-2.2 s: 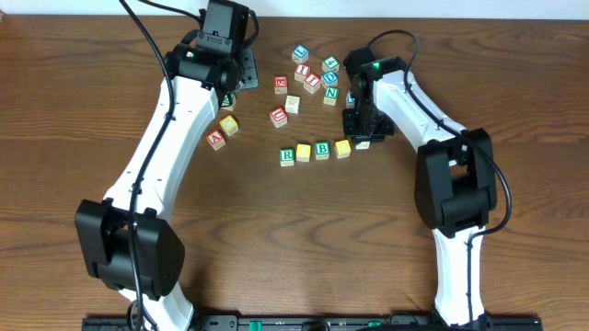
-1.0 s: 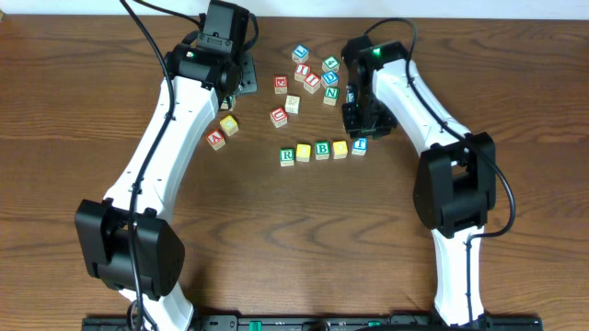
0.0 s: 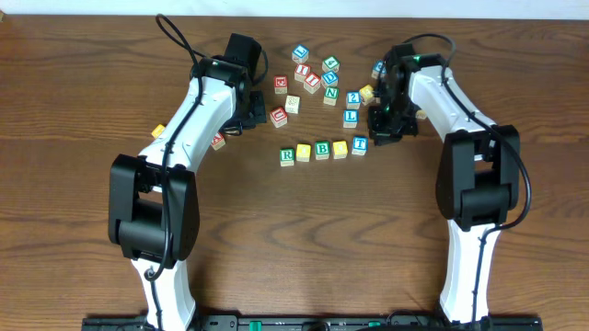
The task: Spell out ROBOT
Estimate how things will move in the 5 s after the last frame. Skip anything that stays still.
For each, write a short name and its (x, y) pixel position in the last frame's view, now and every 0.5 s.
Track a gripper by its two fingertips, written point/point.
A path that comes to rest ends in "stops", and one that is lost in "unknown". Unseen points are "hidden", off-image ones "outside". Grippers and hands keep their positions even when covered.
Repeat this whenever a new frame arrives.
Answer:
blue T block: (359, 146) (357, 146) (349, 148) stops
robot's left gripper: (245, 121)/(246, 121) (265, 137)/(267, 137) (276, 144)/(277, 144) (271, 147)/(272, 147) (275, 157)/(276, 157) (280, 155)/(281, 155) (280, 152)/(281, 151) (280, 148)/(282, 148) (281, 149)/(283, 149) (261, 126)/(262, 126) (216, 94)/(217, 93)
robot's right gripper: (375, 142)/(375, 142) (367, 144)/(367, 144) (355, 146)/(355, 146) (354, 145)/(354, 145) (354, 145)/(354, 145) (351, 147)/(351, 147) (350, 148)/(350, 148) (352, 148)/(353, 148) (355, 139)/(355, 139) (355, 110)/(355, 110) (300, 115)/(300, 115)

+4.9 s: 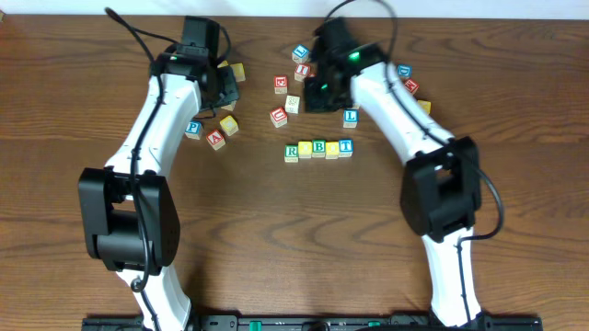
robot's right gripper: (309, 107)/(309, 107) (299, 131)/(299, 131) (301, 138)/(301, 138) (302, 140)/(302, 140) (301, 138)/(301, 138) (312, 132)/(312, 132) (315, 138)/(315, 138) (315, 140)/(315, 140) (325, 132)/(325, 132) (341, 136)/(341, 136) (342, 137)/(342, 137)

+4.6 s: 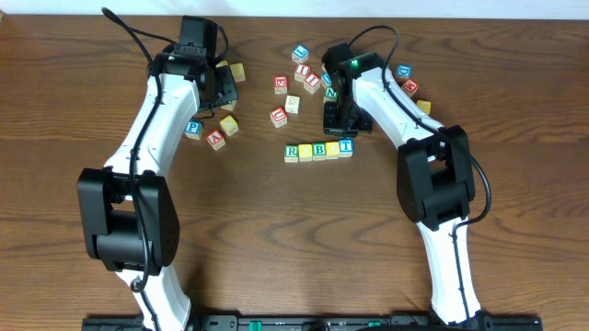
robot's left gripper: (217, 93)/(218, 93) (217, 93)/(218, 93) (217, 93)/(218, 93) (217, 93)/(218, 93) (217, 93)/(218, 93) (217, 93)/(218, 93) (216, 94)/(218, 93) (160, 60)/(208, 50) stops
robot's right gripper: (342, 136)/(342, 136) (343, 138)/(343, 138) (340, 133)/(340, 133) (361, 121)/(361, 121) (363, 139)/(363, 139) (354, 146)/(354, 146) (355, 144)/(355, 144) (407, 90)/(424, 93) (430, 84)/(484, 96) (432, 80)/(488, 90) (445, 93)/(501, 98)

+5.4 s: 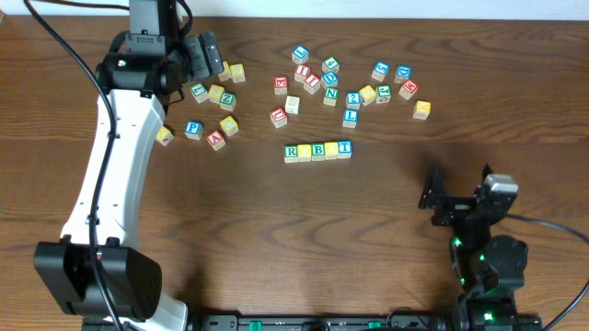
robot's left gripper: (161, 61)/(209, 51) (161, 61)/(209, 51) (161, 61)/(209, 51) (161, 61)/(209, 51) (159, 66)/(208, 56) (103, 90)/(158, 77) (109, 170)/(160, 156) (117, 192)/(169, 182) (120, 196)/(172, 187) stops
robot's right gripper: (433, 163)/(482, 166) (426, 184)/(472, 188) stops

